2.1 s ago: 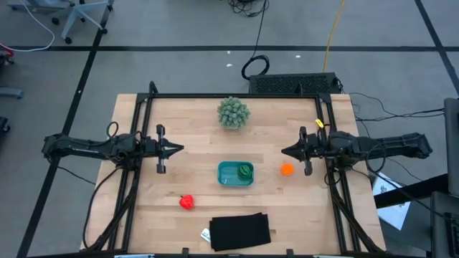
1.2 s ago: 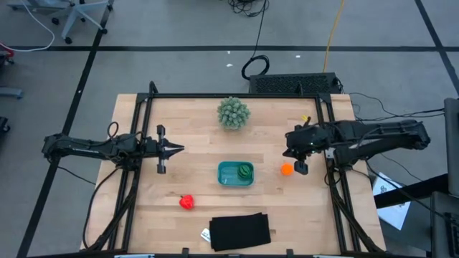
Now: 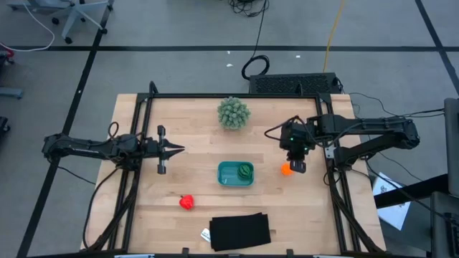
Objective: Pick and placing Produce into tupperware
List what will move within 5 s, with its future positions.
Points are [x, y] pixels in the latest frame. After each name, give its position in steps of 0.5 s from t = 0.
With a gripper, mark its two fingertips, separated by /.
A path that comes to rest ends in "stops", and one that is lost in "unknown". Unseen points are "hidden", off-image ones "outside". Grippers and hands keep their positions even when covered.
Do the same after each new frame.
orange fruit: [287, 169] [287, 169] [287, 169] [287, 169] [287, 169] [287, 169] [287, 169] [286, 169] [284, 168] [281, 166] [280, 160]
robot's right gripper: [287, 160]/[288, 156] [288, 167]/[288, 152] [286, 173]/[286, 157] [286, 176]/[286, 161] [285, 177]/[285, 162] [286, 178]/[286, 164] [285, 176]/[284, 163] [285, 176]/[285, 166] [284, 176]/[283, 166] [279, 173]/[278, 163] [279, 167]/[277, 156]

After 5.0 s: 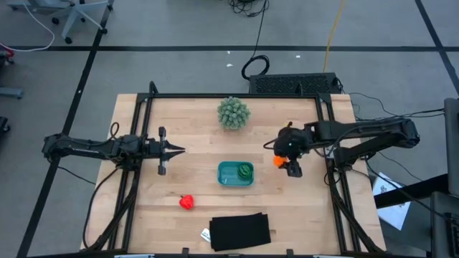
orange fruit: [280, 160] [268, 145] [252, 151] [236, 157] [227, 171] [227, 177] stops
robot's right gripper: [279, 167]/[277, 156] [266, 151]/[266, 140] [248, 159]/[246, 148] [232, 160]/[229, 150] [229, 176]/[223, 167] [231, 182]/[222, 174] stops

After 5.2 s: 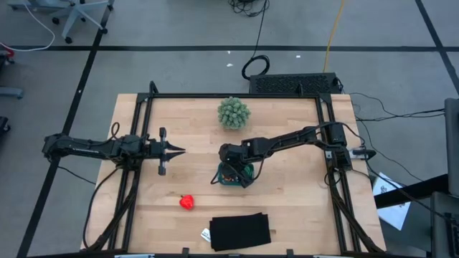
robot's right gripper: [229, 181]/[223, 171] [230, 181]/[224, 171] [231, 174]/[225, 163] [231, 169]/[229, 164] [232, 160]/[232, 160] [250, 146]/[250, 146] [269, 141]/[269, 141] [278, 139]/[278, 139] [282, 146]/[282, 146] [283, 155]/[283, 155] [282, 157]/[282, 157]

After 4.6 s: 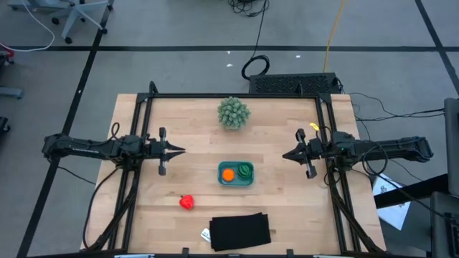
robot's left gripper: [185, 150]/[185, 152] [185, 150]/[185, 152] [185, 157]/[185, 158] [187, 164]/[187, 166] [192, 169]/[189, 175] [196, 166]/[189, 181] [199, 170]/[190, 191] [201, 182]/[192, 202] [200, 187]/[190, 205] [195, 189]/[185, 208] [195, 191]/[185, 210]

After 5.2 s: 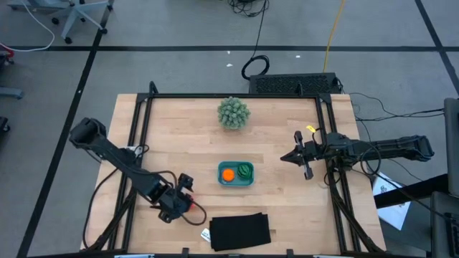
red bell pepper: [186, 202] [186, 202] [186, 202] [186, 202] [186, 202] [186, 202] [187, 201] [190, 196] [194, 187] [197, 177] [198, 169]
robot's left gripper: [193, 192]/[183, 210] [193, 194]/[181, 210] [194, 194]/[181, 208] [197, 194]/[184, 209] [197, 195]/[184, 210] [195, 198]/[185, 210] [193, 198]/[185, 208] [196, 192]/[188, 204] [204, 184]/[197, 196] [206, 171]/[201, 185] [203, 163]/[198, 178]

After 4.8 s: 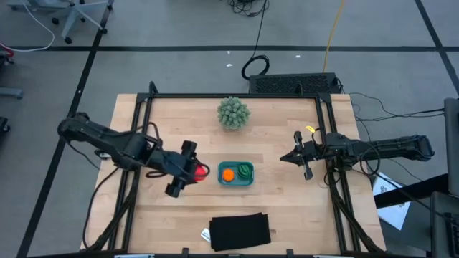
red bell pepper: [198, 173] [197, 164] [196, 155] [202, 151] [207, 148] [217, 155] [226, 163] [230, 168] stops
robot's left gripper: [204, 166]/[198, 181] [201, 159]/[196, 175] [201, 147]/[199, 162] [203, 141]/[201, 156] [210, 139]/[209, 154] [221, 146]/[219, 161] [231, 158]/[228, 171] [235, 162]/[231, 175] [237, 166]/[230, 177] stops

